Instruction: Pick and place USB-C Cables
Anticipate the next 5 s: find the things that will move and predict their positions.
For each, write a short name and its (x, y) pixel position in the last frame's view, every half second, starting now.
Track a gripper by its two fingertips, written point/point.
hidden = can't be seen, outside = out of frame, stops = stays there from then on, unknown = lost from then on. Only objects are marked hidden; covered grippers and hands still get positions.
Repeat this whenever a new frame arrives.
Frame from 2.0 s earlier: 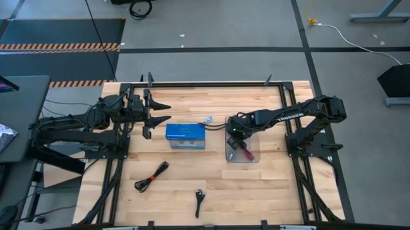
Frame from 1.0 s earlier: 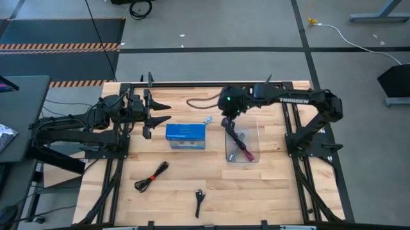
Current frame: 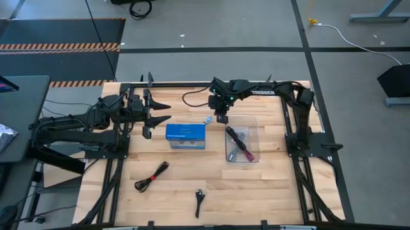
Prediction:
coiled white cable: (204, 124) (204, 124) (204, 124) (204, 124) (204, 124) (204, 124) (204, 123) (206, 114) (214, 103) (219, 110) (221, 127)
robot's right gripper: (215, 115)/(215, 115) (211, 114)/(211, 114) (209, 119)/(209, 119) (209, 117)/(209, 116) (209, 118)/(209, 115) (210, 120)/(210, 117) (211, 116)/(211, 115) (212, 107)/(212, 107) (226, 96)/(226, 96) (230, 101)/(230, 101) (229, 121)/(229, 121)

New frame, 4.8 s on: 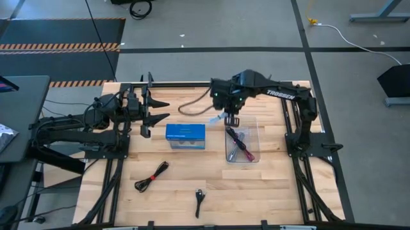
coiled white cable: (218, 118) (225, 141) (238, 146) (242, 149) (242, 152) stops
robot's left gripper: (169, 105)/(169, 114) (169, 105)/(169, 114) (170, 106)/(170, 115) (170, 107)/(170, 116) (170, 107)/(170, 116) (170, 107)/(170, 116) (171, 108)/(171, 117) (171, 113)/(171, 121) (168, 141)/(167, 147) (160, 160)/(161, 165) (155, 166)/(158, 172)
robot's right gripper: (228, 112)/(228, 112) (237, 137)/(237, 137) (249, 143)/(249, 143) (254, 147)/(254, 147) (252, 151)/(253, 149) (251, 150)/(253, 144) (232, 145)/(234, 139) (211, 140)/(211, 133) (213, 146)/(213, 139) stops

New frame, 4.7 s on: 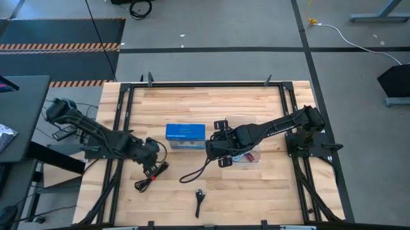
black cable with red strap: (152, 177) (152, 177) (152, 177) (153, 169) (160, 154) (165, 144) (171, 141) (175, 142) (181, 139) (190, 133) (199, 126)
robot's left gripper: (151, 160)/(154, 165) (154, 169)/(157, 175) (157, 170)/(160, 176) (160, 170)/(160, 171) (166, 151)/(166, 153) (168, 142)/(168, 144) (169, 140)/(169, 142) (177, 142)/(177, 145) (178, 144)/(177, 146) (178, 143)/(177, 147) (173, 133)/(172, 144)
robot's right gripper: (215, 146)/(214, 139) (215, 146)/(215, 139) (216, 146)/(215, 139) (218, 145)/(217, 138) (197, 149)/(197, 142) (178, 143)/(179, 135) (175, 142)/(176, 133) (175, 148)/(174, 138) (174, 148)/(173, 137) (174, 144)/(174, 141) (191, 133)/(192, 131)

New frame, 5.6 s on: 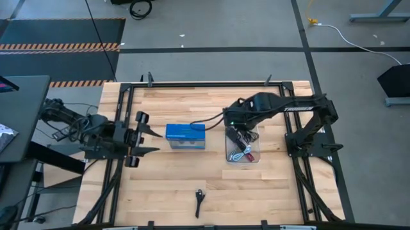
black cable with red strap: (245, 132) (247, 142) (245, 144) (248, 144) stops
robot's left gripper: (162, 136)/(160, 148) (158, 143)/(155, 155) (156, 142)/(153, 154) (154, 141)/(151, 153) (154, 141)/(151, 153) (153, 141)/(150, 152) (153, 141)/(150, 152) (154, 139)/(152, 150) (156, 133)/(155, 145) (162, 138)/(159, 149) (164, 150)/(161, 161)
robot's right gripper: (239, 127)/(241, 125) (242, 140)/(244, 139) (240, 140)/(242, 139) (242, 144)/(247, 142) (233, 139)/(238, 136) (211, 167)/(211, 160) (204, 186)/(200, 180) (204, 189)/(199, 183) (204, 195)/(195, 185) (203, 204)/(192, 195) (203, 206)/(194, 197)

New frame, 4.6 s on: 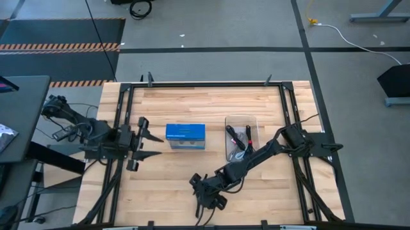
short black cable: (199, 203) (199, 203) (198, 203) (193, 190) (188, 178) (210, 162) (231, 146) (236, 144) (238, 148) (239, 150) (241, 151)
robot's left gripper: (163, 140)/(161, 151) (163, 151)/(160, 162) (163, 152)/(160, 162) stops
robot's right gripper: (203, 205)/(192, 196) (202, 204)/(193, 196) (202, 201)/(199, 198) (197, 194)/(195, 191) (194, 178)/(194, 175) (211, 153)/(212, 151) (247, 138)/(250, 137) (244, 142)/(247, 141) (242, 144)/(248, 142) (238, 144)/(247, 140) (239, 149)/(245, 142)

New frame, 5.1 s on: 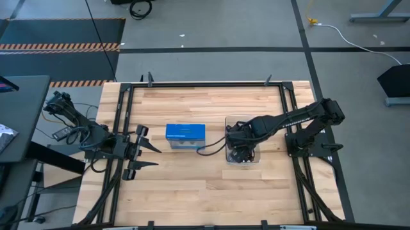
robot's left gripper: (161, 153)/(158, 164) (161, 153)/(158, 164) (163, 147)/(162, 158) (158, 144)/(158, 145) (153, 139)/(153, 139) (153, 135)/(153, 135) (157, 137)/(157, 137) (162, 132)/(162, 132) (163, 130)/(163, 130) (164, 132)/(164, 132) (164, 134)/(164, 134)
robot's right gripper: (239, 151)/(245, 144) (237, 150)/(239, 143) (226, 140)/(227, 133) (232, 131)/(232, 130) (243, 133)/(243, 133) (251, 137)/(251, 137) (252, 136)/(252, 136) (252, 139)/(252, 139) (253, 139)/(253, 139) stops

